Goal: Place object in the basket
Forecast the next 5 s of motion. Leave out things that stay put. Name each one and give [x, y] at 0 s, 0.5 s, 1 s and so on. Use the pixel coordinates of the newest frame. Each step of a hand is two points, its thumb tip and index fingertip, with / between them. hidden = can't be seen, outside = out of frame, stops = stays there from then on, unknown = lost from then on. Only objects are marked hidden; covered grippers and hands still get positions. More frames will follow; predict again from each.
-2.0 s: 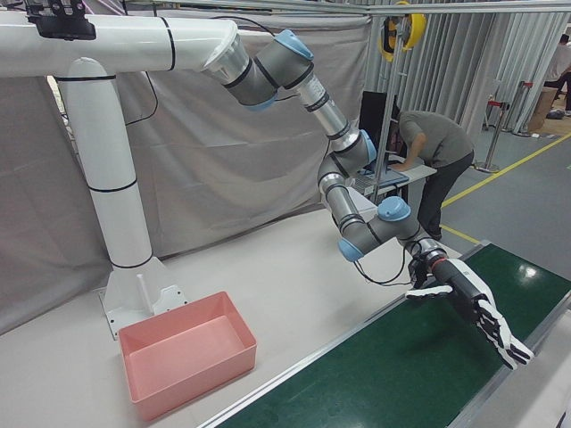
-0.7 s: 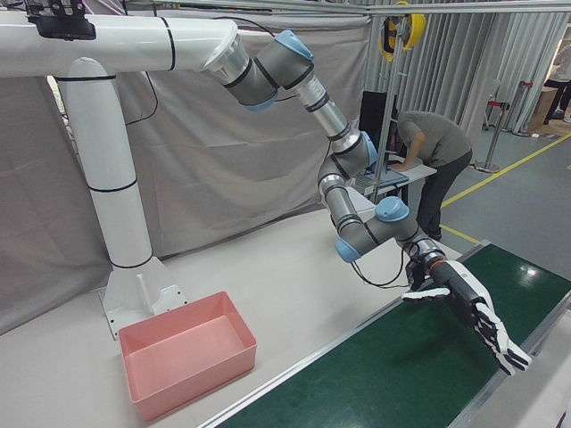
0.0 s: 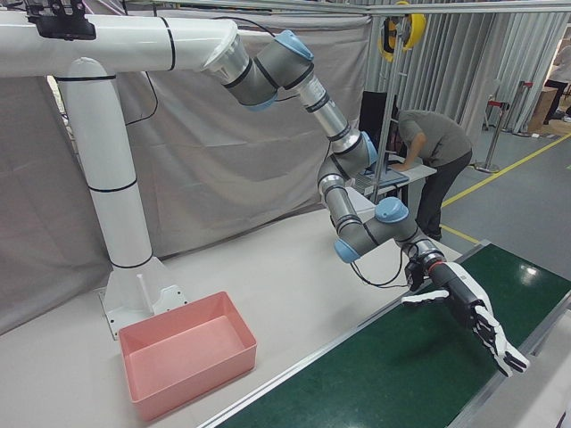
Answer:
five-fingered robot hand: [402, 300]/[528, 363] [401, 301]/[528, 364] [399, 302]/[525, 367] [397, 303]/[519, 370] stops

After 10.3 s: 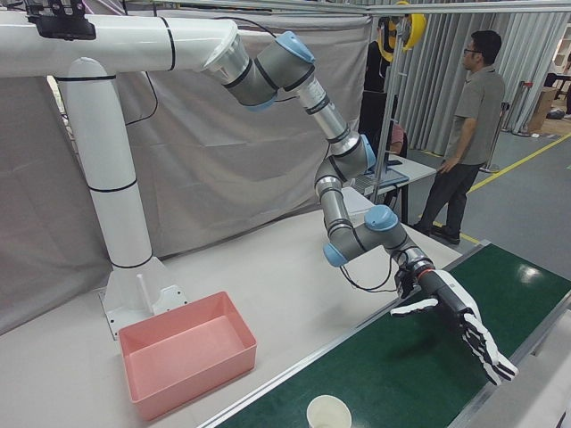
white paper cup with blue stripes: [328, 424] [340, 415] [352, 406] [363, 398] [373, 389] [383, 381] [392, 373] [401, 366] [410, 359] [418, 353] [423, 349]
five-fingered robot hand: [391, 312]/[517, 371] [390, 315]/[508, 371] [389, 317]/[500, 371] [388, 317]/[492, 371] [387, 318]/[489, 372] [385, 318]/[487, 374] [384, 319]/[485, 375] [383, 321]/[482, 377] [383, 322]/[478, 378] [383, 324]/[468, 373] [384, 325]/[453, 361]

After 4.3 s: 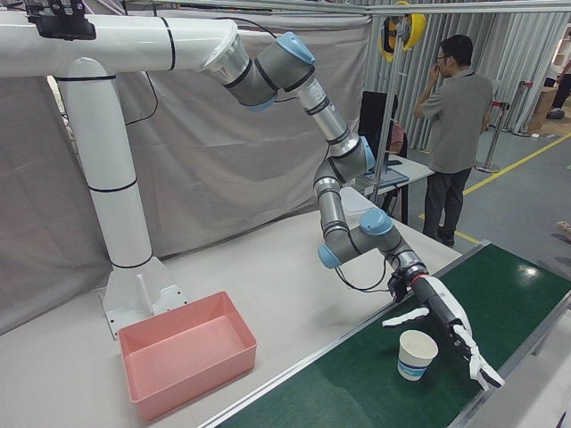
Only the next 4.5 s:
white paper cup with blue stripes: [417, 355] [421, 350] [426, 345] [415, 334] [399, 320] [331, 295] [254, 276] [198, 283] [207, 323] [215, 360]
five-fingered robot hand: [383, 324]/[473, 377] [384, 324]/[457, 364] [384, 325]/[442, 352] [376, 319]/[424, 336] [364, 311]/[406, 320] [300, 286]/[331, 297] [227, 265]/[246, 283] [175, 270]/[180, 296] [167, 263]/[173, 303] [159, 257]/[167, 309]

